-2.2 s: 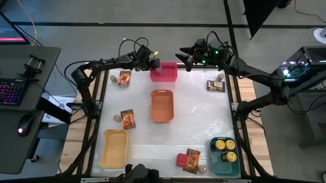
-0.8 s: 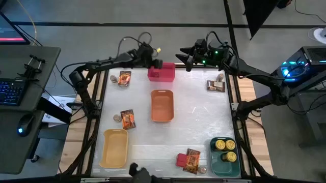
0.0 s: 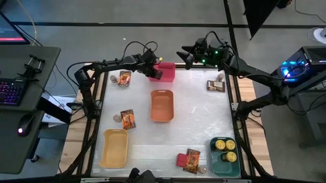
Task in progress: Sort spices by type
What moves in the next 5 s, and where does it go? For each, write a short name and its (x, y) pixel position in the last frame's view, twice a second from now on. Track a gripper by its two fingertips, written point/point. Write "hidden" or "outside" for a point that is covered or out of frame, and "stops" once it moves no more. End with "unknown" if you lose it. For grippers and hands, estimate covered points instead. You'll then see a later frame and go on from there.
pink-lidded spice shaker: (181, 160) (181, 160) (181, 160) (181, 160) (181, 160) (181, 160) (182, 160) (183, 159) (186, 128) (184, 96) (184, 88)
robot's left gripper: (157, 76)/(157, 76) (156, 72)/(156, 72) (152, 72)/(152, 72) (150, 69)/(150, 69) (151, 97)/(151, 97) (145, 101)/(145, 101) (140, 104)/(140, 104) (141, 104)/(141, 104) (141, 103)/(141, 103) (146, 84)/(146, 84) (154, 71)/(154, 71)
robot's right gripper: (177, 52)/(182, 48) (177, 52)/(182, 48) (177, 52)/(182, 48) (177, 53)/(182, 48) (175, 68)/(177, 61) (174, 115)/(174, 114) (182, 164)/(182, 164) (182, 158)/(182, 158) (187, 122)/(187, 122) (184, 88)/(184, 88) (184, 86)/(184, 86)

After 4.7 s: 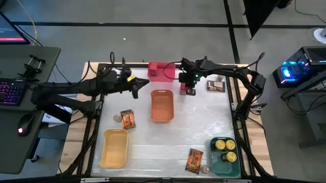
pink-lidded spice shaker: (183, 88) (184, 88) (184, 88) (184, 88) (182, 88) (178, 90) (175, 90) (175, 90) (175, 90) (173, 88) (172, 85)
robot's left gripper: (149, 80)/(149, 80) (161, 69)/(161, 69) (184, 76)/(186, 81) (183, 77)/(186, 83) (161, 65)/(163, 69) (159, 77)/(161, 81) (158, 84)/(160, 88) (161, 83)/(161, 89) (157, 84)/(157, 91) (156, 83)/(157, 90) (160, 78)/(161, 85)
robot's right gripper: (185, 87)/(185, 87) (187, 78)/(187, 78) (197, 69)/(197, 69) (203, 74)/(203, 74) (193, 87)/(193, 87) (185, 86)/(185, 86) (180, 88)/(180, 88) (183, 93)/(183, 93) (176, 94)/(176, 94) (174, 90)/(174, 90) (170, 87)/(170, 87)

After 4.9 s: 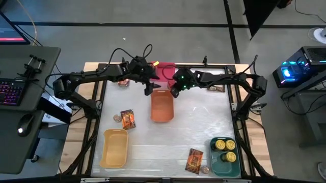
pink-lidded spice shaker: (172, 85) (172, 85) (172, 85) (170, 85) (166, 84) (155, 86) (150, 86) (147, 86) stops
robot's left gripper: (160, 79)/(161, 86) (167, 73)/(172, 77) (177, 80)/(178, 82) (175, 83)/(175, 83) (166, 81)/(166, 81) (154, 85)/(154, 85) (146, 82)/(146, 82) (142, 77)/(142, 77) (144, 80)/(148, 80) (143, 82)/(150, 81) (142, 82)/(150, 82)
robot's right gripper: (171, 87)/(171, 87) (189, 71)/(189, 71) (200, 71)/(200, 71) stops

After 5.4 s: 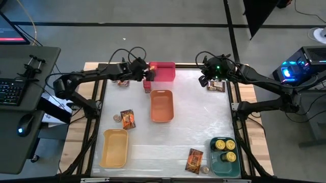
robot's left gripper: (144, 75)/(151, 76) (143, 76)/(152, 77) (145, 78)/(154, 76) (138, 79)/(148, 79) (142, 80)/(152, 79) (142, 82)/(151, 81) (143, 82)/(153, 82) (142, 82)/(152, 82) (143, 82)/(153, 82) (143, 82)/(153, 82) (146, 80)/(156, 80)

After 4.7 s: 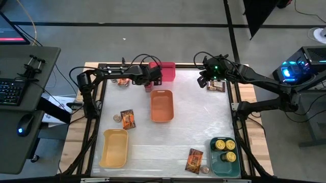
pink-lidded spice shaker: (149, 85) (149, 85) (150, 85) (150, 85) (152, 81) (156, 76) (162, 64) (164, 64) (164, 68) stops
robot's left gripper: (145, 81)/(154, 82) (146, 80)/(156, 81) (147, 83)/(156, 85) (148, 83)/(157, 85) (146, 84)/(154, 86) (146, 82)/(151, 85) (161, 59)/(166, 61) (160, 62)/(165, 63) (158, 64)/(165, 65) (151, 53)/(157, 57) (134, 68)/(134, 68)
robot's right gripper: (200, 73)/(200, 73) (199, 74)/(199, 74) (199, 74)/(199, 74) (199, 73)/(199, 73) (199, 73)/(199, 73) (199, 73)/(199, 73) (197, 73)/(197, 73) (195, 75)/(195, 75) (194, 76)/(194, 76) (179, 69)/(179, 69) (165, 69)/(165, 69)

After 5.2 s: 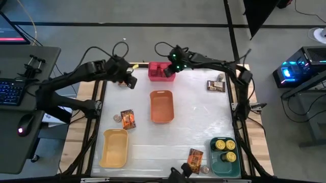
robot's left gripper: (133, 78)/(134, 78) (132, 93)/(132, 93) (133, 89)/(133, 89) (137, 84)/(137, 84) (137, 80)/(137, 80) (136, 79)/(136, 79) (140, 74)/(140, 74) (138, 60)/(138, 60) (133, 68)/(133, 68) (134, 73)/(135, 73) (135, 74)/(135, 74)
robot's right gripper: (168, 70)/(168, 70) (166, 71)/(166, 71) (163, 70)/(163, 70) (168, 65)/(168, 65) (164, 67)/(164, 67) (165, 64)/(165, 64) (184, 84)/(184, 84) (192, 99)/(192, 99) (193, 82)/(193, 82) stops

